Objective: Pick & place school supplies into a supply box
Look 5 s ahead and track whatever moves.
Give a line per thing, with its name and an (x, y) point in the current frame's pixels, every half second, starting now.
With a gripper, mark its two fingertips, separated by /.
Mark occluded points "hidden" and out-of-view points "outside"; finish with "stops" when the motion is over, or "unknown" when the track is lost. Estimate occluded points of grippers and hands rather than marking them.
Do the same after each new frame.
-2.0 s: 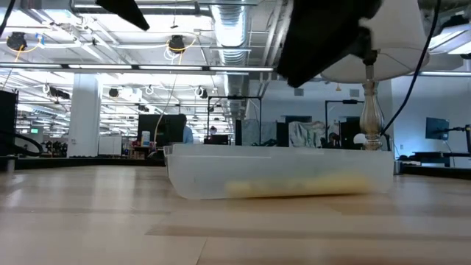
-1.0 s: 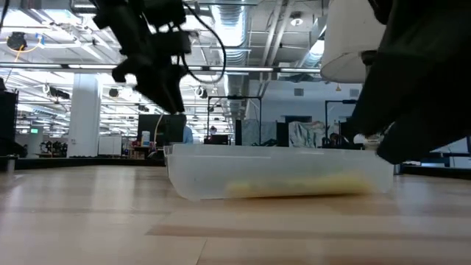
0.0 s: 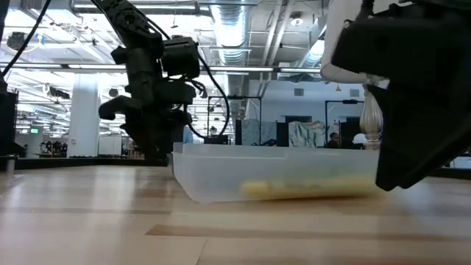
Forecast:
translucent plastic supply box with gray lid: (288, 172) (292, 172) (294, 172) (281, 172) (273, 171) (270, 166) (266, 158) (260, 146) (253, 136) (249, 148) (248, 156)
yellow highlighter: (312, 188) (316, 189) (320, 189) (327, 188) (332, 189) (340, 189) (342, 188) (338, 188) hidden (293, 183) (293, 183)
robot's left gripper: (170, 161)/(158, 162) (177, 160)/(165, 160) (175, 178)/(161, 178) (163, 179)/(147, 177) (153, 171)/(136, 167) (164, 146)/(147, 142) (166, 136)/(145, 133) (182, 108)/(161, 105) (204, 74)/(186, 69) (212, 63)/(193, 56) (220, 66)/(204, 58)
robot's right gripper: (384, 186)/(399, 185) (423, 200)/(434, 195) (410, 211)/(420, 204) (393, 200)/(398, 190) (388, 195)/(393, 185) (384, 198)/(389, 188) (380, 198)/(386, 189) (372, 199)/(377, 190) (357, 198)/(364, 189) (327, 187)/(337, 182) (369, 153)/(378, 150)

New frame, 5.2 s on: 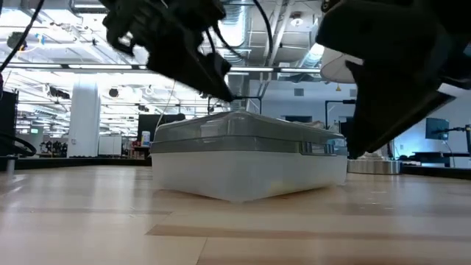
translucent plastic supply box with gray lid: (248, 156) (248, 156) (248, 156) (230, 156) (220, 155) (221, 156) (219, 156) (214, 156) (211, 157) stops
robot's left gripper: (233, 88)/(219, 80) (218, 130)/(212, 130) (210, 165)/(202, 165) (196, 170)/(183, 169) (186, 173)/(174, 173) (174, 184)/(170, 184) (169, 184)/(167, 186) (131, 181)/(129, 182) (144, 168)/(140, 167) (161, 156)/(157, 150) (169, 145)/(165, 137)
robot's right gripper: (359, 152)/(371, 150) (366, 184)/(377, 180) (362, 195)/(374, 188) (330, 195)/(334, 186) (311, 195)/(312, 187) (301, 191)/(300, 186) (291, 184)/(290, 180) (313, 181)/(313, 178) (303, 146)/(304, 149) (293, 161)/(295, 163) (283, 159)/(286, 161)

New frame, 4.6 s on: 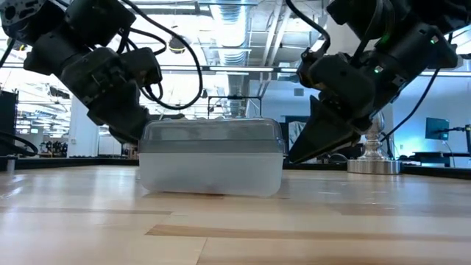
robot's left gripper: (164, 153)/(160, 146) (169, 144)/(165, 136) (169, 144)/(166, 135) (162, 154)/(160, 148) (168, 152)/(168, 146) (170, 150)/(170, 144) (169, 151)/(169, 145) (167, 153)/(167, 148) (163, 158)/(164, 154) (168, 153)/(169, 149) (173, 150)/(175, 145)
robot's right gripper: (291, 160)/(293, 162) (282, 159)/(284, 161) (277, 158)/(280, 159) (286, 166)/(289, 167) (285, 157)/(287, 160) (279, 150)/(281, 153) (279, 150)/(282, 153) (286, 156)/(289, 159) (291, 159)/(294, 162) (282, 149)/(285, 153) (283, 150)/(285, 153)

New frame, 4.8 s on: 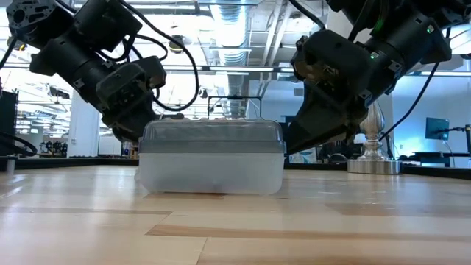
robot's left gripper: (171, 152)/(173, 147) (173, 150)/(175, 145) (173, 149)/(175, 144) (174, 149)/(175, 144) (174, 149)/(176, 144) (171, 152)/(173, 147) (177, 53)/(174, 41) outside (104, 12)/outside (115, 26)/(104, 12) (116, 25)/(105, 12)
robot's right gripper: (282, 149)/(285, 153) (283, 150)/(286, 153) (284, 151)/(286, 154) (283, 150)/(285, 153) (288, 155)/(290, 158) (294, 164)/(297, 166) (299, 89)/(300, 94) outside/(316, 7) (326, 10)/(327, 15) (344, 6)/(344, 11) (351, 48)/(351, 53)

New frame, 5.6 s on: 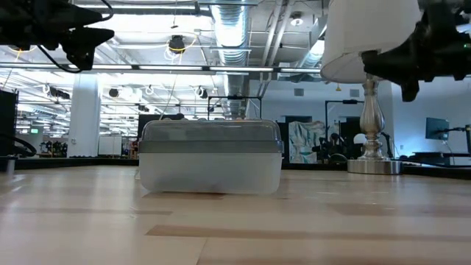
robot's left gripper: (114, 33)/(103, 18) (117, 57)/(106, 43) (117, 51)/(105, 39) (116, 58)/(103, 47) stops
robot's right gripper: (363, 61)/(363, 66) (364, 69)/(363, 73) (366, 69)/(364, 72) (371, 66)/(368, 70) stops

